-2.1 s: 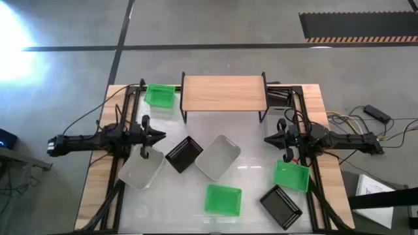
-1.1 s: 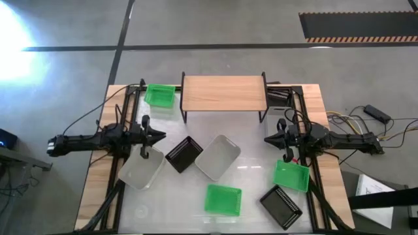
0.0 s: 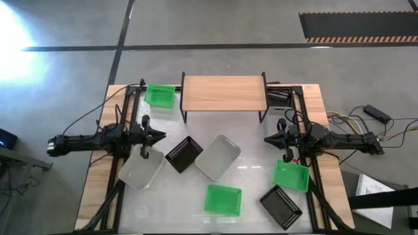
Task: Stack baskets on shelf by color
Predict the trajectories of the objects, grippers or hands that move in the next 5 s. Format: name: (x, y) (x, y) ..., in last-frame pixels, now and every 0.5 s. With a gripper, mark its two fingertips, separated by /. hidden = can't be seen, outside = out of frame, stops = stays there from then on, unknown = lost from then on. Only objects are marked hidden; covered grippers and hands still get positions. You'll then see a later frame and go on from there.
gray plastic basket: (217, 157) (217, 157) (217, 157) (217, 157) (217, 157) (217, 157) (222, 141) (233, 116) (251, 89) stops
robot's right gripper: (263, 141)/(263, 141) (271, 133)/(271, 133) (261, 138)/(261, 138) (226, 155)/(226, 154) (204, 176)/(206, 168) (203, 174)/(204, 169) (217, 170)/(217, 170) (230, 135)/(230, 135) (244, 110)/(244, 110) (249, 111)/(249, 111) (251, 109)/(252, 104)

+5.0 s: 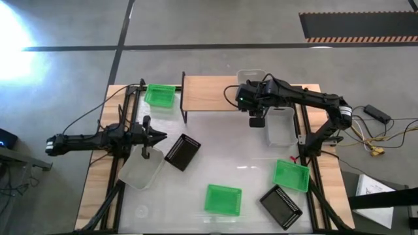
black slotted basket: (183, 152) (183, 152) (183, 152) (183, 152) (183, 152) (183, 152) (183, 152) (183, 152) (188, 154) (195, 145) (207, 100)
robot's left gripper: (168, 136)/(168, 137) (168, 136)/(168, 137) (168, 136)/(168, 137) (168, 136)/(168, 137) (167, 133)/(167, 135) (168, 128)/(167, 130) (190, 157)/(190, 158) (177, 164)/(176, 169) (179, 164)/(178, 167) (202, 168)/(202, 168) (210, 113)/(210, 113)
robot's right gripper: (251, 109)/(252, 104) (251, 106)/(252, 99) (252, 119)/(254, 113) (240, 195)/(240, 191) (247, 212)/(247, 210) (250, 199)/(250, 198) (248, 196)/(249, 195) (248, 195)/(248, 193) stops

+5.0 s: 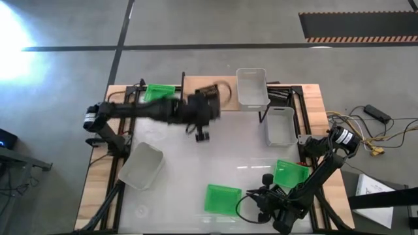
black slotted basket: (208, 101) (194, 89) (193, 88) (195, 88) (195, 88) (195, 89) stops
robot's left gripper: (211, 115)/(211, 115) (198, 101)/(198, 101) (197, 100)/(197, 101) (193, 95)/(195, 100) (190, 96)/(191, 101) (191, 101)/(191, 102) (191, 102)/(191, 102) (187, 102)/(188, 106) (184, 106)/(186, 111) (191, 151)/(192, 156) (200, 178)/(201, 183)
robot's right gripper: (247, 193)/(247, 192) (247, 193)/(247, 192) (247, 193)/(247, 192) (247, 193)/(247, 192) (247, 193)/(247, 192) (247, 194)/(247, 192) (247, 194)/(247, 192) (247, 194)/(247, 192) (246, 196)/(246, 194) (244, 212)/(242, 207) (241, 206)/(237, 203)

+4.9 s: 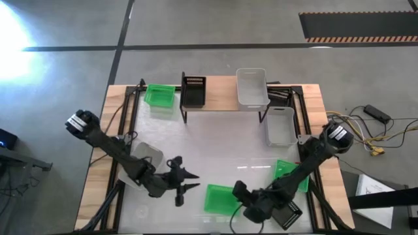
green slotted basket: (223, 200) (224, 199) (216, 165) (217, 93) (221, 89) stops
robot's left gripper: (200, 177)/(200, 183) (201, 176)/(202, 182) (201, 176)/(202, 181) (201, 175)/(201, 181) (201, 175)/(201, 181) (201, 175)/(201, 180) (201, 175)/(201, 181) (200, 178)/(200, 184) (168, 177)/(167, 182) (139, 189)/(139, 194) (136, 183)/(136, 187)
robot's right gripper: (242, 205)/(238, 202) (237, 206)/(235, 205) (221, 179)/(221, 179) (213, 102)/(213, 102) (219, 102)/(219, 102) (220, 104)/(220, 100) (221, 125)/(220, 120) (235, 191)/(234, 187) (235, 199)/(235, 196) stops

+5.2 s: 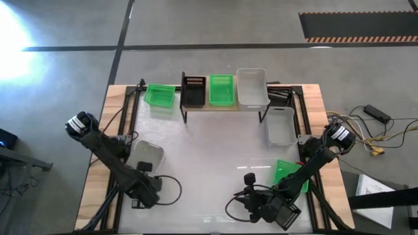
gray plastic basket: (143, 163) (188, 161) (214, 159) (215, 161) (217, 162) (217, 164) (223, 159) (226, 156) (226, 156) (230, 162) (246, 113)
robot's left gripper: (148, 188)/(148, 189) (195, 186)/(195, 186) (224, 181)/(224, 183) (226, 178)/(226, 189) (195, 175)/(198, 187) (196, 177)/(199, 187) stops
robot's right gripper: (234, 197)/(234, 195) (237, 197)/(237, 195) (247, 200)/(246, 198) (241, 195)/(241, 192) (222, 191)/(221, 183) (212, 185)/(212, 177) (214, 187)/(213, 181) (218, 184)/(217, 175) (214, 177)/(215, 171) (233, 184)/(233, 184) (246, 156)/(246, 156)

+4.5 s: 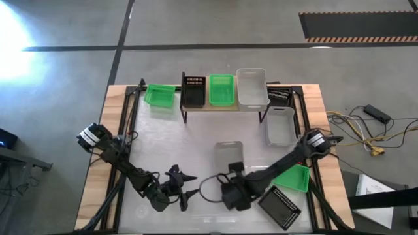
gray plastic basket: (230, 162) (246, 113) (256, 83) (255, 81) (254, 80) (252, 79) (251, 80) (251, 82) (251, 86) stops
robot's right gripper: (233, 184)/(233, 184) (246, 156)/(246, 156) (253, 104)/(253, 104) (258, 102)/(258, 102) (259, 100)/(259, 100) (255, 94)/(255, 94) (256, 98)/(256, 98) (256, 99)/(255, 98) (257, 101)/(258, 96) (257, 135)/(257, 133) (274, 172)/(274, 172)

